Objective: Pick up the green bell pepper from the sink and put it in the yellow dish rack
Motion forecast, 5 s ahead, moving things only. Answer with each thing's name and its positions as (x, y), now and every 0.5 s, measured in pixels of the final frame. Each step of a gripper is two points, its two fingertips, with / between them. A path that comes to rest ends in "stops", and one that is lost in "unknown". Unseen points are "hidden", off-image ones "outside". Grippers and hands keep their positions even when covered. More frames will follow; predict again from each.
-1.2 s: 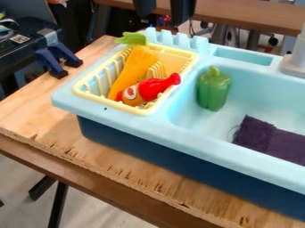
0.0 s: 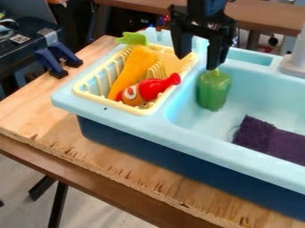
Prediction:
green bell pepper: (213, 89) (213, 89) (213, 90) (213, 90) (212, 90) (192, 59) (173, 29) (160, 24) (159, 40) (168, 60) (166, 67)
black robot gripper: (181, 58)/(211, 69) (191, 63)/(220, 75) (198, 68)/(223, 78) (202, 70)/(217, 76) (206, 72)/(212, 74) outside outside outside (149, 22)/(155, 23) (160, 44)/(165, 44) (158, 50)/(164, 51)

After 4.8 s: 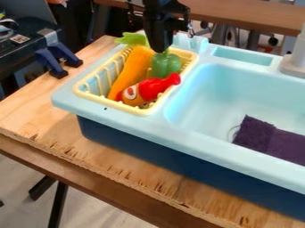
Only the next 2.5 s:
green bell pepper: (166, 67) (166, 66) (167, 65) (165, 65) (162, 67) (159, 69)
black robot gripper: (158, 51)/(163, 52) (160, 49)/(165, 50) (161, 47)/(167, 47) (160, 37)/(171, 39) (158, 22)/(178, 27) (155, 10)/(184, 17)

